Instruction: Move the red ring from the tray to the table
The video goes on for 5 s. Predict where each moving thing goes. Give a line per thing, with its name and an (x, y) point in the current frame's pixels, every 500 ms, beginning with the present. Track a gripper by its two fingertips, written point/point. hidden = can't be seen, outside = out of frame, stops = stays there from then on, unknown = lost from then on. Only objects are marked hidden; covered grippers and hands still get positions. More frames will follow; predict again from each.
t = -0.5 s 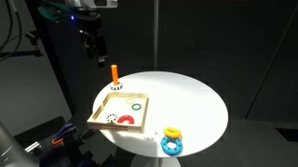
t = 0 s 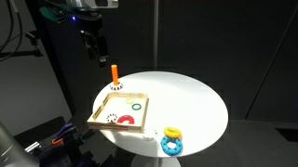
gripper: (101, 69)/(92, 61) (117, 72)/(106, 66) (123, 82)/(113, 76) (123, 84)/(113, 77) (118, 96)/(109, 88) (117, 107)/(109, 98) (120, 118)/(113, 108) (120, 121)/(114, 110) (122, 123)/(115, 113) (126, 122)/(119, 113) (125, 122)/(118, 113)

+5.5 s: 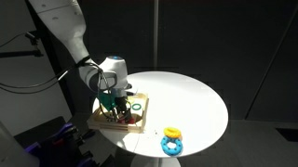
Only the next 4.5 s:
red ring: (126, 121) (130, 118) (135, 115) (148, 112) (158, 125) (155, 131) (153, 137) stops
gripper: (126, 123)/(119, 114) (126, 122)/(122, 118) (132, 112)/(130, 109) (147, 110)/(144, 108) (156, 125)/(152, 122) (153, 133)/(150, 129) (154, 135)/(148, 127) (159, 126)/(150, 117) (156, 107)/(147, 100) (141, 91)/(133, 83)

